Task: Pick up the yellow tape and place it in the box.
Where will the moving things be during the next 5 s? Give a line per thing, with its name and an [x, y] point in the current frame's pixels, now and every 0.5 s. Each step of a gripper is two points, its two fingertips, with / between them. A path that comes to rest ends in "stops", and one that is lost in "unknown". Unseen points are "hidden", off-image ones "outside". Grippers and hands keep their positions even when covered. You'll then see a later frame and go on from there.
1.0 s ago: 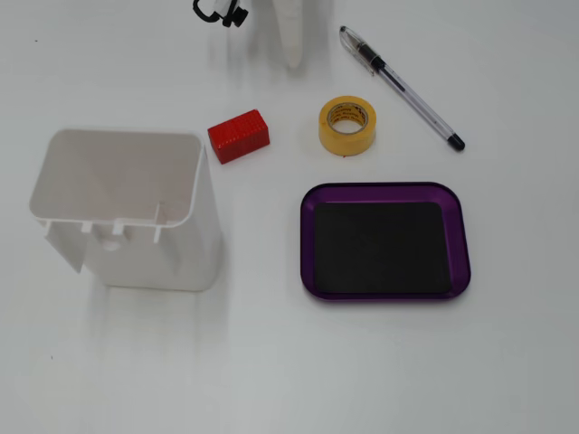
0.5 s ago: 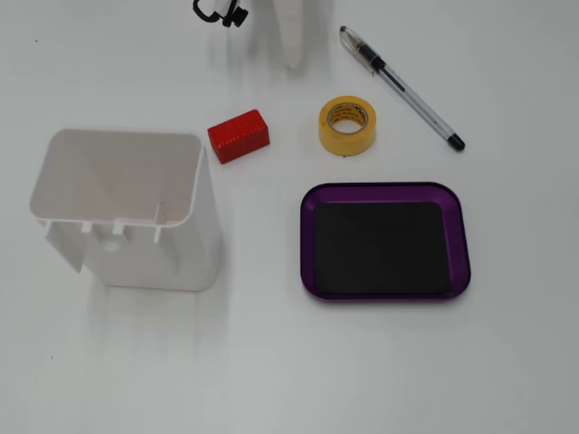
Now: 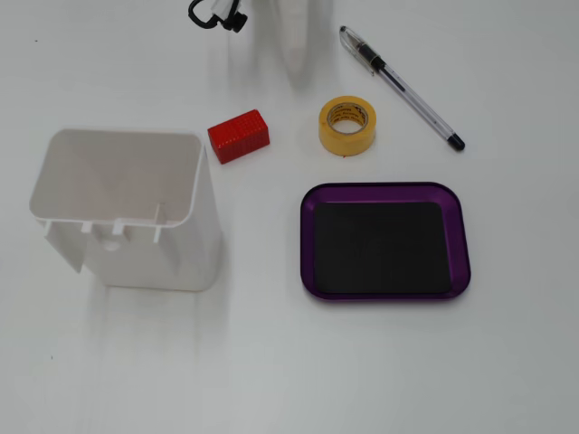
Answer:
yellow tape roll: [347, 126] [347, 126] [353, 135] [355, 139] [355, 139] [355, 139] [357, 139] [359, 139] [357, 138] [355, 137] [373, 114]
white robot gripper: [296, 72]/[296, 70] [299, 76]/[299, 80] [329, 110]/[323, 96] [340, 122]/[333, 102] [346, 115]/[336, 95] [370, 108]/[351, 84] [376, 123]/[356, 94] [378, 135]/[357, 103] [364, 137]/[348, 106] [350, 139]/[338, 109] [368, 112]/[361, 100]

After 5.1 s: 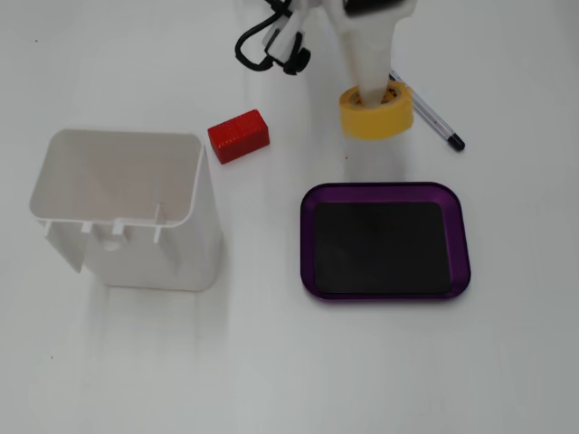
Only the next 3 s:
yellow tape roll: [376, 109] [378, 161] [380, 213] [381, 234] stops
white robot gripper: [372, 107]/[365, 98] [379, 149]/[369, 130] [385, 191]/[372, 162] [374, 158]/[363, 135] [350, 74]/[346, 70] [322, 69]/[321, 68] [299, 81]/[299, 79]

